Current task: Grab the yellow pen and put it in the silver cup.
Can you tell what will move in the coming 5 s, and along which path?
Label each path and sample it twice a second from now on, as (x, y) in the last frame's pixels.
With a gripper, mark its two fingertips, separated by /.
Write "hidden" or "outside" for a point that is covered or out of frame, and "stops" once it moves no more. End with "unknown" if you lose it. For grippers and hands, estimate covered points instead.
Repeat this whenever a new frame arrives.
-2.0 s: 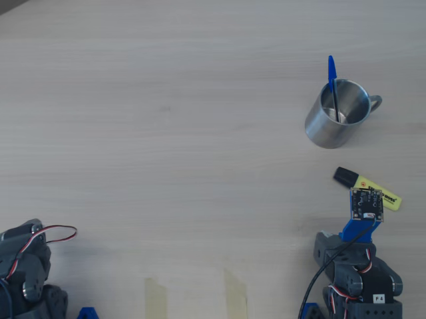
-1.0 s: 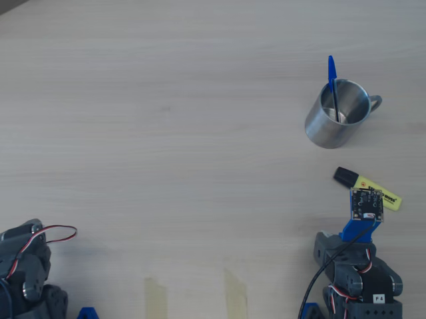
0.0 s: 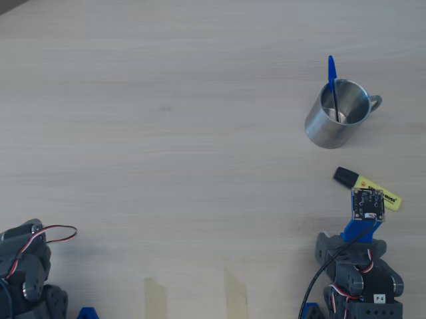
gripper: (327, 227)/(352, 254) (331, 228)/(359, 255) (337, 217)/(372, 240) (343, 194)/(383, 210) (340, 190)/(382, 198) (332, 187)/(374, 189) (330, 192)/(369, 194) (326, 203)/(364, 205) (334, 215)/(372, 221) (339, 217)/(377, 225) (351, 221)/(389, 231)

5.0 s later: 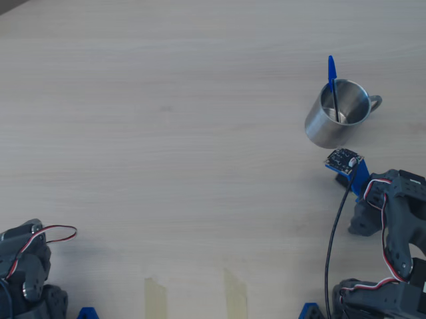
gripper: (351, 221)/(389, 231) (366, 220)/(404, 235) (369, 207)/(408, 221) (364, 196)/(403, 207) (353, 194)/(391, 202) (353, 191)/(391, 199) (353, 191)/(386, 198) (353, 191)/(376, 196) (353, 191)/(371, 195) (353, 190)/(366, 193) (353, 194)/(364, 197)

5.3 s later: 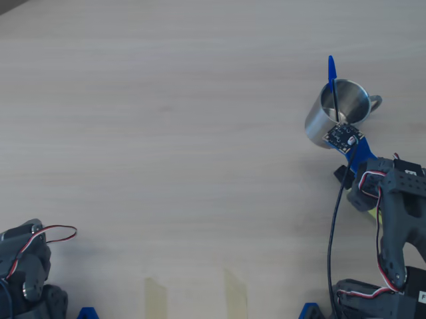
yellow highlighter with black cap: (364, 198) (346, 179) (327, 161) (310, 138) (302, 113) (321, 87) (354, 77) (375, 77) (389, 75) (384, 67) (372, 68)
gripper: (350, 188)/(362, 191) (339, 173)/(351, 177) (320, 147)/(331, 151) (297, 123)/(308, 128) (292, 101)/(300, 107) (315, 72)/(321, 77) (349, 60)/(355, 65) (398, 62)/(404, 65) (398, 62)/(404, 66) (383, 51)/(390, 55) (373, 52)/(380, 56)

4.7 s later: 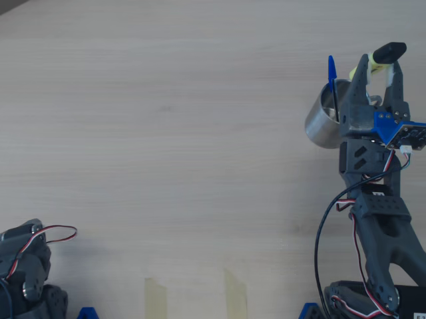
yellow highlighter with black cap: (377, 62) (369, 71) (363, 80) (359, 89) (354, 97) (352, 102) (350, 106) (348, 110) (346, 113) stops
gripper: (377, 49)/(383, 54) (370, 57)/(376, 62) (362, 66)/(368, 71) (354, 77)/(361, 82) (347, 87)/(353, 93) (343, 88)/(354, 98) (338, 85)/(354, 99) (337, 79)/(357, 97) (344, 92)/(364, 112) (356, 122)/(377, 145) (347, 156)/(367, 176)

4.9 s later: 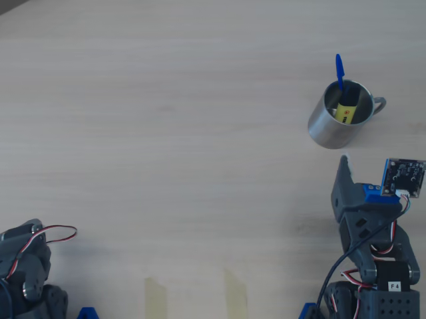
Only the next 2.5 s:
gripper: (350, 148)/(370, 169) (331, 173)/(352, 192) (326, 202)/(348, 223) (325, 226)/(341, 242) (326, 227)/(326, 227) (326, 227)/(326, 227)

